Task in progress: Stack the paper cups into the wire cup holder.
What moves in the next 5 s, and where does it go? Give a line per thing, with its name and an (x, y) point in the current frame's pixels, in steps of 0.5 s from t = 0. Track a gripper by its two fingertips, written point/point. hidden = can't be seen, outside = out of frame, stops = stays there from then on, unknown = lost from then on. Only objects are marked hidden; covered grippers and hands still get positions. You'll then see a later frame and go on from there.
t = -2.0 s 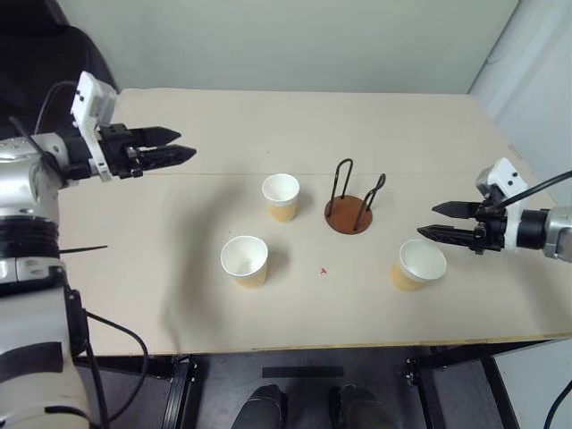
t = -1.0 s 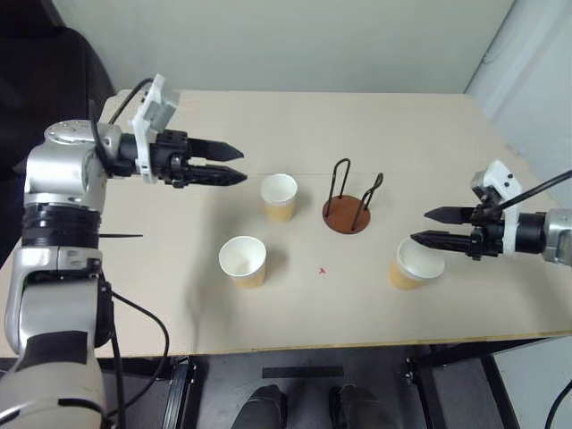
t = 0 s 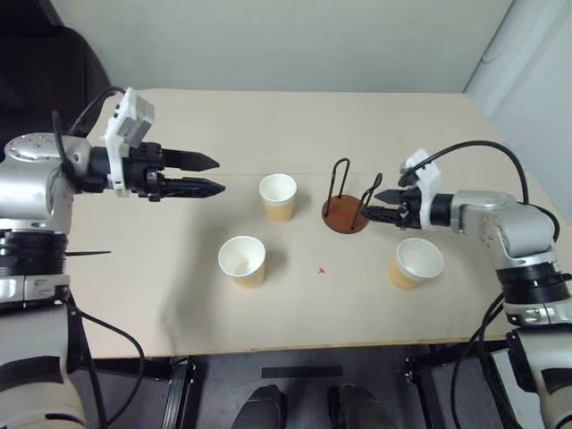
wire cup holder with wooden base: (351, 201) (351, 201) (347, 198) (346, 201) (346, 207) (343, 214) (339, 225) (333, 237) (329, 250) (325, 264) (325, 264)
left gripper: (220, 165)/(226, 188) (219, 166)/(225, 189) (214, 175)/(219, 198) (207, 174)/(214, 196) (206, 170)/(213, 193) (204, 169)/(211, 192) (206, 174)/(210, 198) (210, 180)/(214, 205) (212, 182)/(216, 207) stops
right gripper: (374, 196)/(359, 211) (367, 192)/(353, 208) (353, 195)/(350, 198) (353, 198)/(350, 202) (353, 205)/(350, 209) (353, 212)/(350, 216) (351, 223)/(349, 227) (347, 235)/(346, 241) (346, 248)/(344, 260) (344, 261)/(342, 279) (350, 252)/(347, 289)

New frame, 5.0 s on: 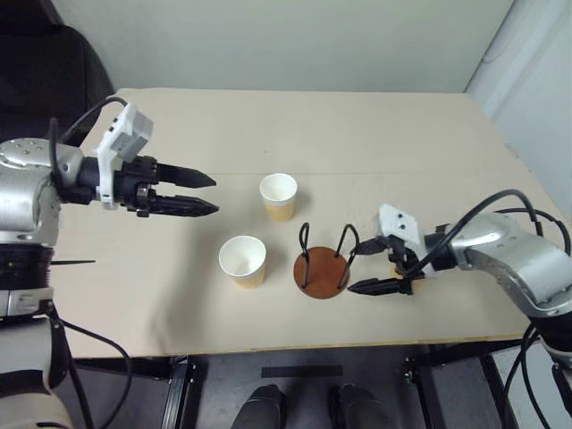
left gripper: (216, 183)/(219, 208) (225, 183)/(228, 209) (229, 186)/(230, 213) (229, 184)/(231, 211) (221, 152)/(229, 180) (230, 158)/(236, 188) (247, 171)/(248, 201) (261, 179)/(258, 209) (266, 183)/(260, 210) (266, 191)/(262, 209) (267, 200)/(264, 208)
right gripper: (350, 252)/(347, 289) (381, 217)/(374, 253) (414, 216)/(406, 255) (400, 231)/(394, 272) (386, 193)/(376, 233) (380, 179)/(369, 219) (375, 170)/(364, 213) stops

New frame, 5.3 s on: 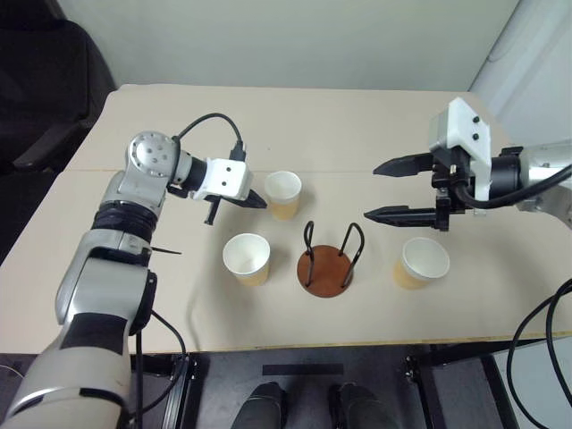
tan and white paper cup: (283, 194) (283, 194) (283, 194) (281, 192) (275, 189) (268, 184) (283, 177) (313, 168) (327, 179) (336, 188) (341, 198)
left gripper: (267, 205)/(265, 207) (269, 192)/(264, 209) (276, 185)/(268, 210) (277, 200)/(273, 210) (273, 201)/(272, 206) (265, 193)/(265, 199) (278, 183)/(279, 190) (305, 173)/(307, 181) (319, 183)/(320, 192) (327, 191)/(328, 201) (331, 200)/(332, 210)
right gripper: (373, 173)/(364, 214) (373, 173)/(364, 214) (373, 173)/(363, 215) (374, 174)/(364, 216) (376, 175)/(366, 217) (379, 174)/(370, 218) (400, 175)/(391, 219) (433, 175)/(424, 221) (436, 175)/(426, 220) (438, 176)/(427, 221) (443, 173)/(433, 219)

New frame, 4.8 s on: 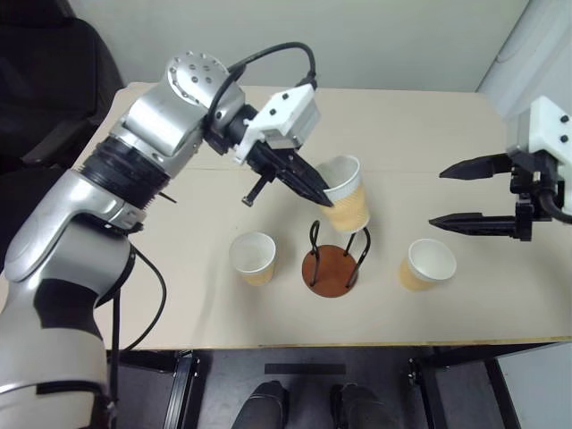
tan and white paper cup: (341, 194) (339, 204) (337, 215) (335, 229) (336, 253) (336, 253) (336, 253) (336, 253) (336, 253) (335, 253) (331, 254)
tan and white paper cup: (427, 264) (427, 264) (427, 264) (427, 264) (427, 264) (427, 264) (427, 264) (427, 264) (428, 263) (428, 246) (412, 183)
left gripper: (333, 197)/(333, 206) (330, 206)/(331, 216) (328, 216)/(329, 226) (334, 218)/(329, 233) (354, 176)/(334, 214) (310, 111)/(303, 152) (293, 133)/(286, 172) (290, 142)/(284, 180) (280, 146)/(274, 184) (246, 146)/(241, 185) (233, 136)/(229, 175)
right gripper: (439, 176)/(428, 222) (447, 161)/(434, 209) (452, 145)/(436, 195) (452, 144)/(436, 194) (444, 149)/(428, 198) (424, 176)/(407, 217) (419, 238)/(410, 276) (421, 261)/(415, 297) (416, 264)/(413, 292) (422, 254)/(415, 262) (408, 195)/(399, 205)

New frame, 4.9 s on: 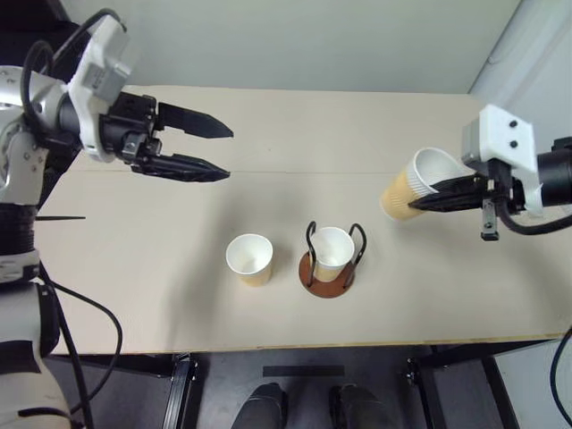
tan and white paper cup: (421, 183) (376, 180) (360, 198) (353, 213) (351, 219) (336, 245) stops
left gripper: (234, 135)/(231, 174) (227, 139)/(224, 176) (228, 141)/(225, 179) (226, 145)/(224, 183) (226, 151)/(224, 189) (224, 153)/(223, 190) (227, 151)/(226, 188) (231, 169)/(230, 204) (236, 193)/(235, 225) (243, 211)/(241, 240) (253, 211)/(249, 240)
right gripper: (416, 196)/(408, 206) (375, 190)/(366, 200) (361, 208)/(352, 217) (355, 222)/(347, 231) (354, 227)/(346, 237) (338, 229)/(343, 258) (342, 229)/(347, 257) (355, 215)/(356, 244) (366, 208)/(366, 238) (374, 203)/(372, 234) (381, 206)/(376, 236)

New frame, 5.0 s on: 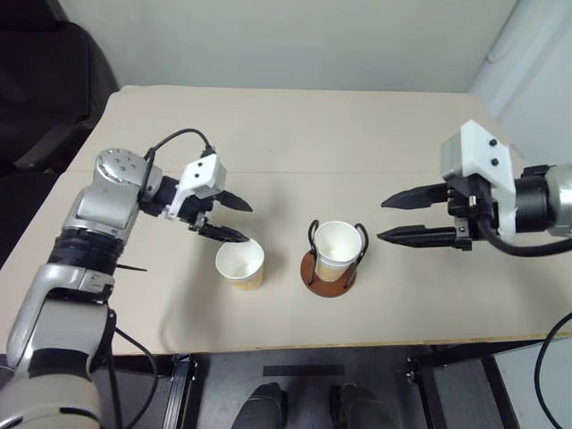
tan and white paper cup: (241, 264) (241, 262) (237, 264) (238, 258) (243, 242) (254, 223) (254, 223) (254, 222) (260, 215) (276, 199) (291, 183)
left gripper: (253, 211)/(249, 240) (247, 223)/(240, 252) (249, 231)/(246, 246) (249, 232)/(249, 238) (253, 215)/(254, 221) (262, 193)/(264, 199) (262, 192)/(264, 198) (262, 192)/(264, 198) (268, 184)/(270, 190) (284, 165)/(286, 172) (300, 146)/(302, 154)
right gripper: (381, 206)/(376, 236) (381, 207)/(377, 237) (382, 207)/(378, 238) (385, 203)/(380, 234) (390, 198)/(385, 229) (387, 192)/(385, 226) (389, 180)/(386, 214) (391, 167)/(388, 203) (391, 156)/(387, 194) (390, 150)/(386, 188) (389, 143)/(385, 183)

